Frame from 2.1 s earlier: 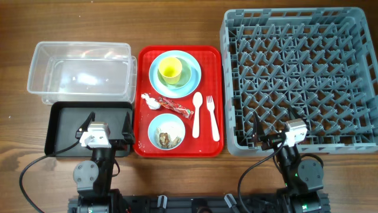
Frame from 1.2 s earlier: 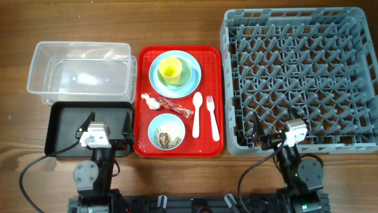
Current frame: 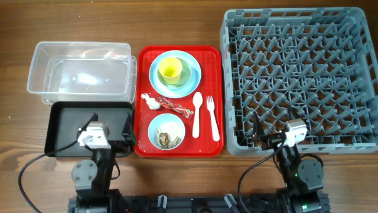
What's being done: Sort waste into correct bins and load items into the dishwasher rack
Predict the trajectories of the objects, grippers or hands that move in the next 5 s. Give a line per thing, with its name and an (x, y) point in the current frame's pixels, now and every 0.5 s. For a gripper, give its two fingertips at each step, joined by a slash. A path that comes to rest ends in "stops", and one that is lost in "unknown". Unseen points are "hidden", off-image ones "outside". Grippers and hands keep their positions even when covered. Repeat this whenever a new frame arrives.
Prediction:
robot's left gripper: (97, 114)/(128, 114) (91, 103)/(126, 106) (118, 94)/(144, 93) (150, 105)/(160, 102) (148, 106)/(154, 104) (145, 110)/(158, 105) (148, 110)/(159, 106) (148, 106)/(160, 102) (150, 105)/(159, 102) (153, 105)/(155, 104) (149, 97)/(149, 97)

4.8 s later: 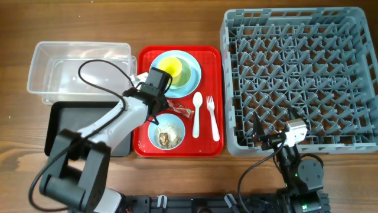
robot's left gripper: (153, 104)/(153, 104) (134, 84)/(134, 84) (92, 75)/(92, 75) (88, 81)/(101, 69) (88, 82)/(109, 63) (83, 78)/(105, 58) (84, 81)/(106, 61) (84, 82)/(106, 62) (84, 82)/(106, 62) (90, 81)/(109, 63) (136, 84)/(154, 76)

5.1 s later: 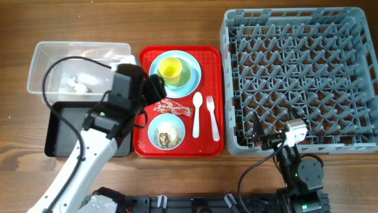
light blue bowl: (167, 131) (167, 131) (167, 131) (167, 131) (166, 131) (166, 131) (157, 132) (154, 132) stops
rice and food scraps: (168, 136) (168, 136) (168, 136) (168, 136) (168, 136) (168, 136) (159, 137) (156, 137) stops
robot's left gripper: (144, 87)/(162, 80) (162, 95)/(179, 90) (182, 107)/(190, 105) (190, 124)/(190, 124) (184, 121)/(184, 121) (195, 130)/(195, 130) (178, 130)/(178, 130) (174, 113)/(188, 109) (179, 110)/(190, 106) (185, 109)/(185, 109) (179, 90)/(179, 90)

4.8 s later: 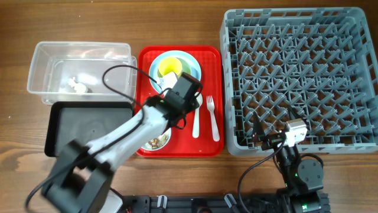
robot's left gripper: (186, 101)/(186, 101) (149, 75)/(149, 75) (106, 70)/(106, 70) (103, 76)/(111, 64) (98, 74)/(107, 62) (134, 111)/(143, 104) (166, 123)/(178, 121) (167, 127)/(178, 125) (169, 124)/(180, 123) (170, 124)/(178, 123) (169, 126)/(176, 125)

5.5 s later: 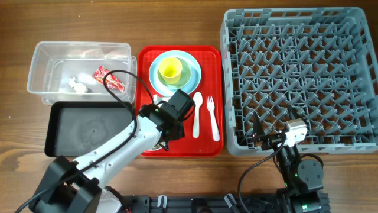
light blue bowl: (152, 132) hidden hidden hidden hidden hidden hidden (88, 114) (84, 114) (79, 112) (77, 111)
rice and food scraps: (155, 137) hidden hidden hidden hidden hidden hidden (87, 124) (86, 131) stops
robot's left gripper: (166, 132)/(173, 131) (171, 134)/(176, 134) (170, 133)/(174, 133) (172, 133)/(173, 133) (176, 124)/(176, 124) (139, 105)/(139, 105) (97, 98)/(97, 98) (85, 103)/(85, 103) (79, 106)/(79, 106) (69, 110)/(69, 110) (69, 110)/(69, 110)

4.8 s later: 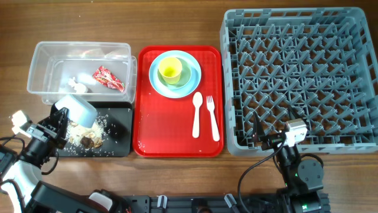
light blue bowl: (77, 111) (78, 111) (87, 109) (96, 108) (121, 106) (148, 113) (162, 125) stops
robot's left gripper: (67, 109)/(67, 109) (68, 109)/(68, 109) (68, 109)/(67, 109) (90, 103)/(90, 103) (120, 98)/(120, 98) (153, 107)/(153, 107) (180, 124)/(180, 124) (177, 123)/(184, 123) (170, 121)/(188, 119) (166, 117)/(193, 114) (144, 90)/(170, 82)

